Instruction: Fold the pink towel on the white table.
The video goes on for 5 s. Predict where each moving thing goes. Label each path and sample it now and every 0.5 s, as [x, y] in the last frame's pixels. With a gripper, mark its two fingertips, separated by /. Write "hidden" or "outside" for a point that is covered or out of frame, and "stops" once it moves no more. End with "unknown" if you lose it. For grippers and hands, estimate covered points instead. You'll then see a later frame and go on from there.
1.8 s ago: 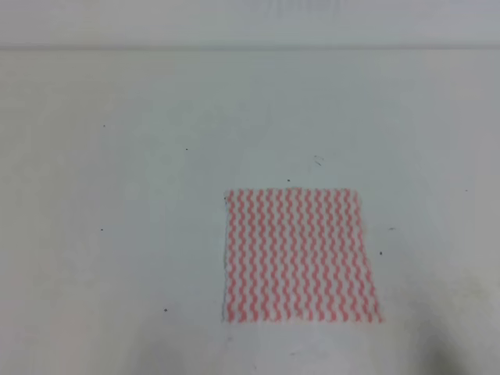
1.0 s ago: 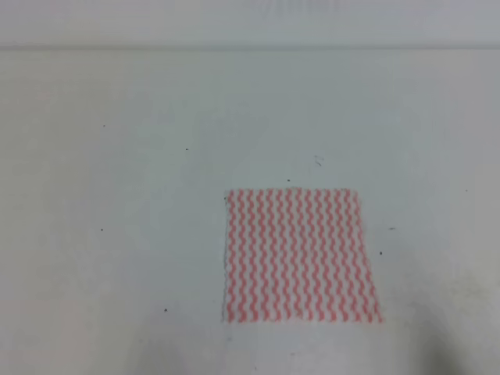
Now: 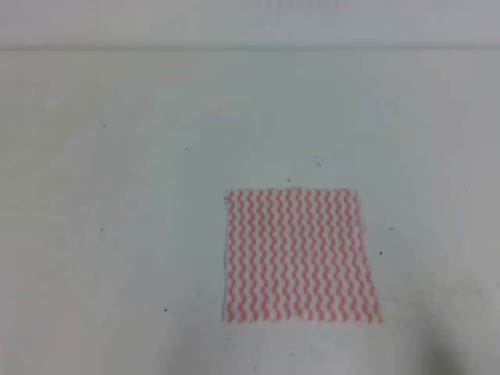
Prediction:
robot's left gripper: outside outside outside outside outside outside [93, 252]/[94, 252] [160, 254]/[160, 254] [166, 259]/[166, 259] [170, 262]/[170, 263] [172, 266]/[172, 266]
robot's right gripper: outside outside outside outside outside outside [461, 255]/[461, 255] [369, 275]/[369, 275] [353, 304]/[379, 307] [353, 308]/[395, 320] [348, 309]/[389, 322]

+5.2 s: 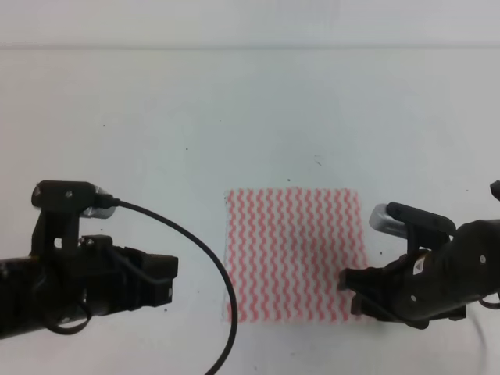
pink and white zigzag towel: [298, 255] [298, 255] [297, 255] [294, 251] [289, 245] [287, 241] stops
robot's left gripper: [172, 266]/[172, 266] [172, 266]/[173, 266] [180, 273]/[180, 273] [214, 285]/[215, 288] [229, 292]/[241, 334] [234, 293]/[241, 351] [237, 296]/[245, 351] [232, 302]/[238, 355] [232, 294]/[238, 344] [228, 299]/[232, 330] [234, 309]/[234, 309]
robot's right gripper: [347, 309]/[387, 321] [359, 313]/[378, 318] [368, 309]/[369, 309] [363, 277]/[363, 278] [356, 252]/[356, 253] [353, 244]/[353, 244] stops

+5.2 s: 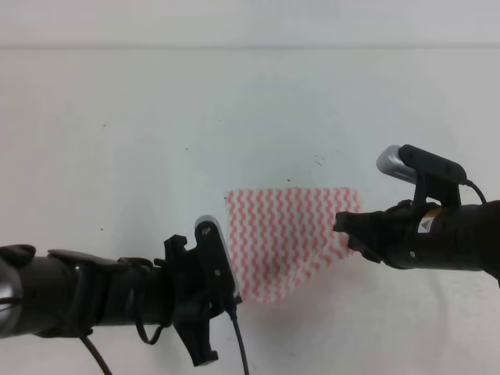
pink and white zigzag towel: [287, 238] [287, 232] [288, 227] [291, 225] [293, 223] [296, 221] [297, 220] stops
robot's left gripper: [235, 298]/[236, 298] [241, 258]/[241, 258] [240, 235]/[240, 235] [237, 229]/[237, 229] [238, 217]/[238, 217] [238, 210]/[238, 211] [236, 203]/[236, 203] [239, 199]/[240, 199] [241, 198]/[241, 198] [238, 197]/[239, 197] [237, 194]/[237, 194]
robot's right gripper: [354, 242]/[354, 242] [353, 234]/[354, 235] [351, 227]/[351, 227] [349, 222]/[349, 222] [352, 213]/[353, 213] [354, 206]/[354, 206] [345, 200]/[345, 200] [346, 198]/[347, 198] stops

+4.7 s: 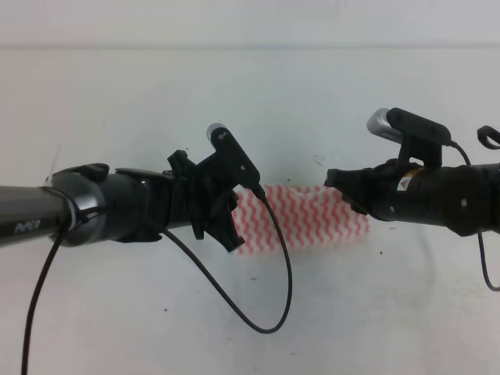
robot's left gripper: [237, 196]/[237, 196] [237, 192]/[238, 192] [235, 187]/[235, 188] [238, 194]/[238, 194] [236, 191]/[237, 191] [237, 190]/[237, 190] [237, 190]/[237, 190] [231, 169]/[247, 192] [230, 130]/[250, 146] [252, 178]/[253, 179] [261, 209]/[262, 209]

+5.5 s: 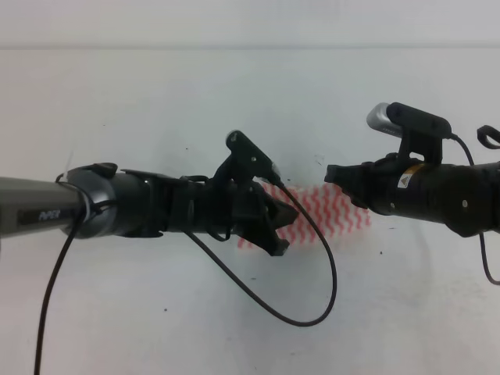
robot's left gripper: [296, 216]/[296, 216] [308, 214]/[308, 214] [313, 214]/[313, 214] [319, 220]/[319, 220] [327, 211]/[327, 212] [327, 205]/[327, 205] [326, 205]/[326, 205] [321, 204]/[321, 204] [307, 173]/[307, 173] [284, 153]/[284, 153] [282, 206]/[282, 206]
robot's right gripper: [347, 186]/[347, 186] [346, 188]/[347, 189] [345, 194]/[345, 194] [344, 192]/[345, 192] [344, 192]/[345, 192] [344, 194]/[344, 194] [342, 192]/[346, 194] [330, 186]/[358, 195] [330, 185]/[360, 192] [360, 182]/[363, 182] [363, 193]/[363, 193]

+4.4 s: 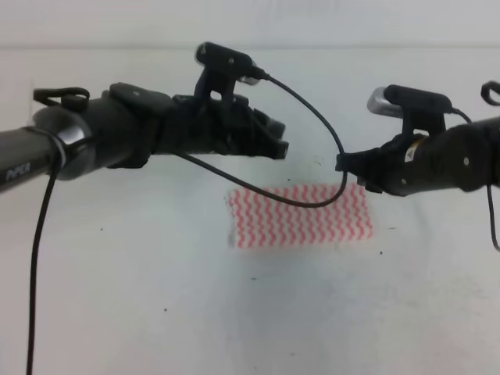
robot's left gripper: [284, 143]/[284, 143] [282, 197]/[282, 197] [276, 227]/[276, 227] [272, 223]/[272, 223] [276, 208]/[276, 208] [263, 228]/[263, 228] [260, 235]/[260, 235] [260, 225]/[260, 225] [243, 244]/[243, 244] [245, 221]/[245, 221] [250, 239]/[250, 239]
robot's right gripper: [354, 184]/[362, 185] [364, 189]/[364, 189] [357, 206]/[357, 206] [356, 219]/[356, 219] [358, 213]/[358, 213] [360, 219]/[360, 219] [358, 230]/[358, 230] [357, 225]/[357, 225] [357, 221]/[357, 221] stops

